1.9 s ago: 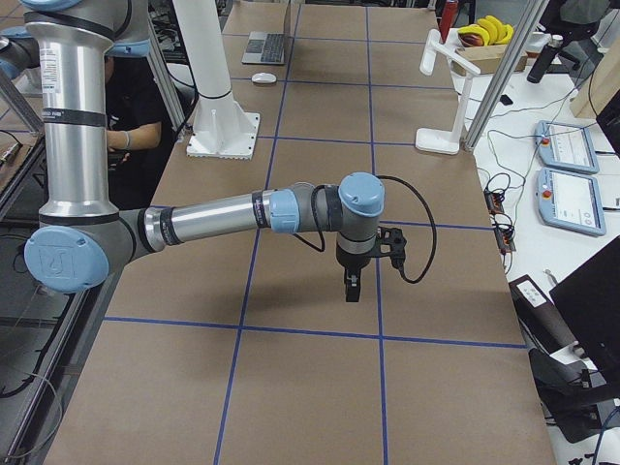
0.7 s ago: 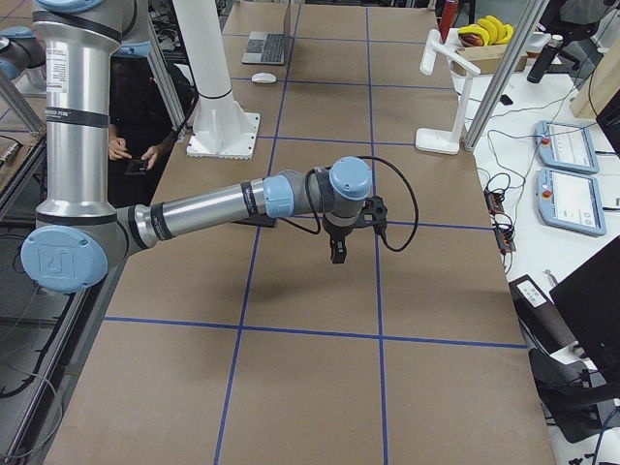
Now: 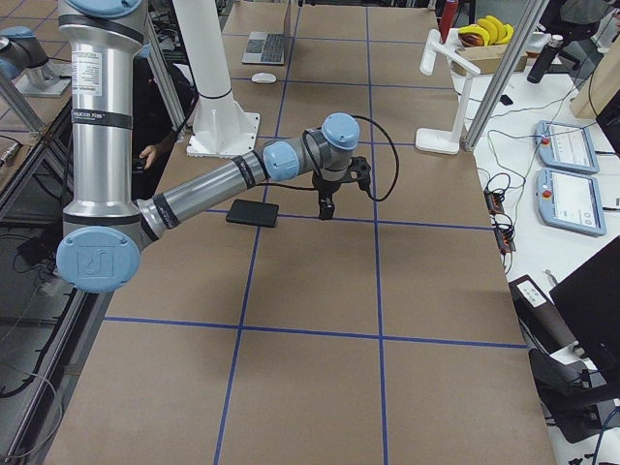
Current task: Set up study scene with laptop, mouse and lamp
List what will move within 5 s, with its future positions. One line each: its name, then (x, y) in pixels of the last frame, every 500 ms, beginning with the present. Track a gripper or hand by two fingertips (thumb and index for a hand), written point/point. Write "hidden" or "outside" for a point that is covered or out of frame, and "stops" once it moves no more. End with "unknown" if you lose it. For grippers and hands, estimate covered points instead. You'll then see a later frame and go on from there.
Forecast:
robot's left gripper: (311, 3)/(299, 4) (294, 5)/(281, 4) (292, 11)/(277, 9) (289, 16)/(273, 13) (291, 18)/(275, 15) (288, 19)/(277, 16) (287, 18)/(279, 16) (287, 17)/(282, 16) (287, 15)/(286, 14) (290, 12)/(289, 12) (299, 9)/(298, 9)

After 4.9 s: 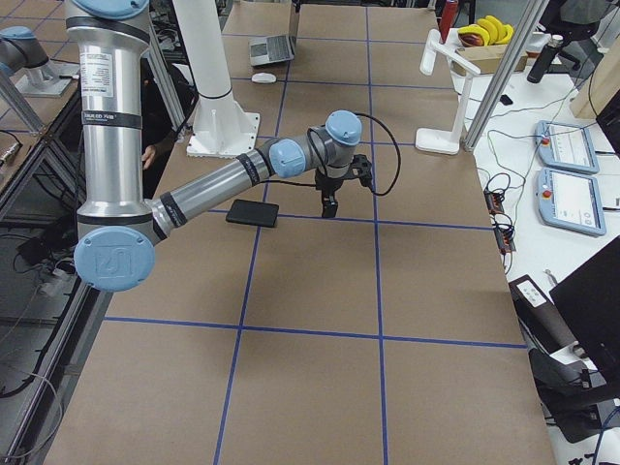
grey open laptop: (275, 46) (290, 48) (305, 50) (322, 55) (339, 64) (349, 72) (350, 81) (350, 90) (351, 97) stops
robot's left gripper: (296, 10)/(295, 10) (307, 9)/(306, 9) (322, 7)/(321, 7) (344, 11)/(343, 11) (359, 19)/(358, 20) (367, 30)/(366, 30) (367, 44)/(366, 44) (372, 54)/(371, 54) (372, 64)/(371, 64) (372, 68)/(371, 68) (374, 68)/(369, 69)
robot's right gripper: (321, 190)/(326, 215) (324, 192)/(329, 218) (324, 195)/(329, 221) (323, 197)/(328, 223) (325, 193)/(331, 219) (330, 195)/(337, 221) (334, 198)/(340, 224) stops

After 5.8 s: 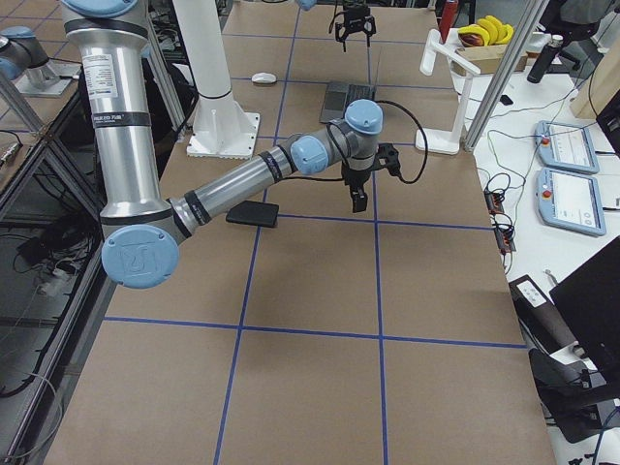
hand on the left: outside outside outside (121, 153)/(122, 160) (126, 151)/(129, 157) (129, 148)/(135, 154) (125, 149)/(128, 155) (117, 150)/(119, 157) outside outside outside
robot's left gripper: (366, 46)/(344, 51) (333, 35)/(317, 40) (312, 32)/(305, 39) (291, 42)/(292, 50) (275, 48)/(277, 57) (265, 56)/(266, 66) (270, 57)/(270, 66) (276, 56)/(274, 64) stops
robot's right gripper: (348, 186)/(356, 211) (338, 190)/(344, 216) (318, 167)/(321, 192) (293, 153)/(293, 175) (280, 146)/(281, 167) (277, 145)/(279, 166) (277, 162)/(277, 183) (274, 176)/(275, 197) (265, 187)/(266, 210) (265, 196)/(265, 218) (261, 200)/(261, 221)

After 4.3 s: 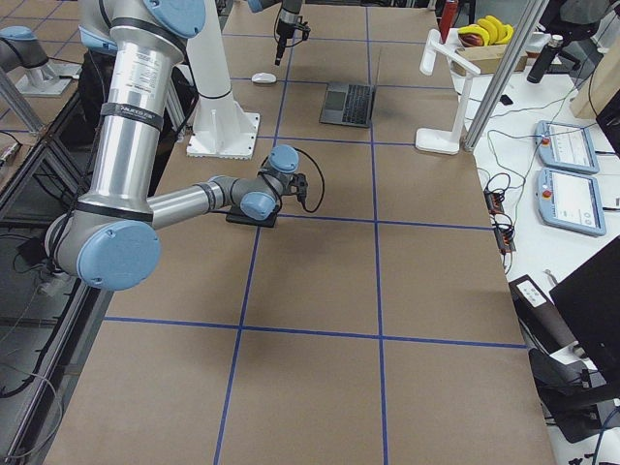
robot's right gripper: (265, 193)/(266, 216) (263, 198)/(263, 221) (258, 201)/(258, 223) (256, 206)/(256, 223) (257, 210)/(257, 226) (259, 208)/(259, 223) (261, 208)/(261, 221) (261, 209)/(261, 222) (260, 210)/(261, 223) (260, 214)/(261, 220) (264, 216)/(264, 217)

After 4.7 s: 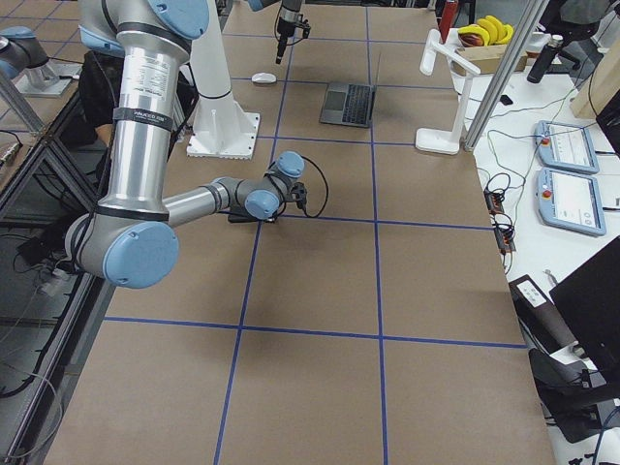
black mouse pad: (254, 210) (270, 205) (286, 200) (304, 181) (324, 152) (343, 123) (344, 141) (341, 165) stops
robot's left gripper: (277, 55)/(276, 63) (277, 54)/(276, 62) (278, 52)/(276, 59) (280, 50)/(279, 57) (285, 51)/(284, 58) (293, 51)/(293, 59) (295, 52)/(295, 60) (295, 53)/(295, 61) (290, 53)/(290, 61) (279, 58)/(279, 66) (264, 62)/(264, 72)
robot's right gripper: (261, 216)/(261, 218) (268, 213)/(268, 214) (287, 197)/(287, 198) (317, 168)/(317, 169) (337, 131)/(337, 131) (351, 108)/(351, 108) (356, 95)/(356, 95) (353, 91)/(355, 100) (351, 90)/(358, 107) (343, 99)/(351, 116) (337, 101)/(346, 118)

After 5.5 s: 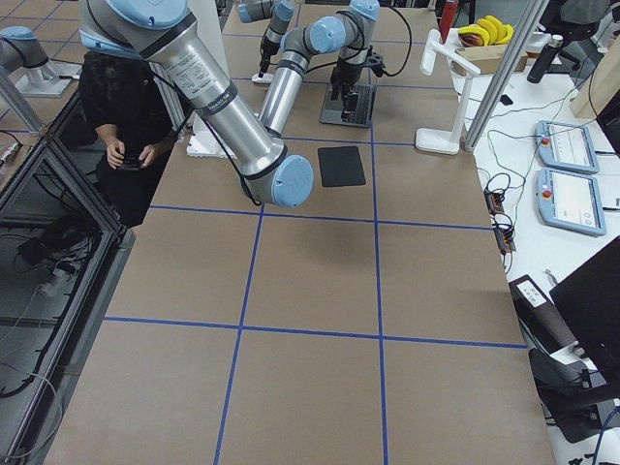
white computer mouse: (263, 78) (263, 78) (263, 78) (263, 78) (263, 78) (264, 78) (265, 78) hidden hidden hidden (328, 96)
robot's left gripper: (259, 66)/(258, 76) (260, 70)/(258, 80) (263, 70)/(261, 79) (263, 71)/(261, 79) (262, 72)/(261, 80) (262, 73)/(261, 80) (264, 73)/(263, 79) (274, 70)/(274, 76) (295, 68)/(295, 72) (313, 77)/(313, 80) (325, 93)/(326, 97)
robot's right gripper: (333, 101)/(343, 118) (332, 100)/(342, 117) (332, 99)/(342, 116) (333, 98)/(343, 115) (333, 98)/(343, 115) (333, 98)/(343, 115) (333, 99)/(343, 115) (335, 99)/(345, 115) (340, 104)/(350, 121) (349, 117)/(358, 134) (358, 125)/(366, 143)

